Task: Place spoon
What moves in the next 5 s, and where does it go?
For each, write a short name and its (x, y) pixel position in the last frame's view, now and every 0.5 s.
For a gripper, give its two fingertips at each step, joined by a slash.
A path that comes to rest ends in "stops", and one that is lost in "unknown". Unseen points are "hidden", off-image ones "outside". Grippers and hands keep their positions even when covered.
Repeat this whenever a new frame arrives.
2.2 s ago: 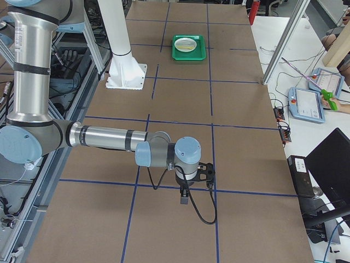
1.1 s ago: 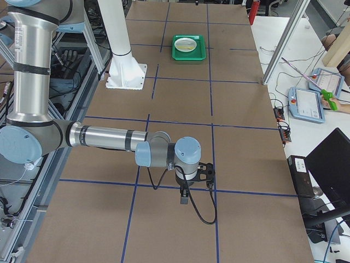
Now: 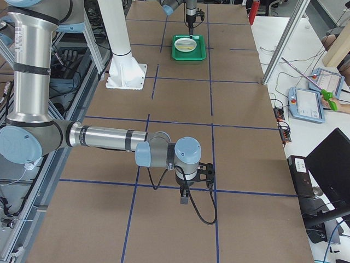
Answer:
yellow plastic spoon: (185, 47) (185, 47) (185, 47) (185, 47) (185, 47) (185, 47) (187, 44) (190, 40) (192, 39) (190, 47) (189, 53)
robot's left gripper: (189, 35)/(190, 40) (187, 42)/(187, 48) (186, 46)/(186, 50) (186, 47)/(186, 51) (185, 48)/(185, 51) (185, 49)/(185, 51) (186, 47)/(186, 48) (189, 39)/(189, 40) (191, 43)/(191, 44) (189, 50)/(190, 51) (187, 56)/(187, 57)

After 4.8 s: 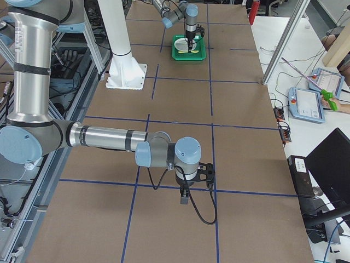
robot's left gripper: (188, 54)/(188, 55) (186, 57)/(186, 58) (186, 54)/(187, 58) (194, 36)/(194, 42) (203, 18)/(201, 23) (206, 5)/(203, 10) outside/(193, 2) outside/(188, 1) stops

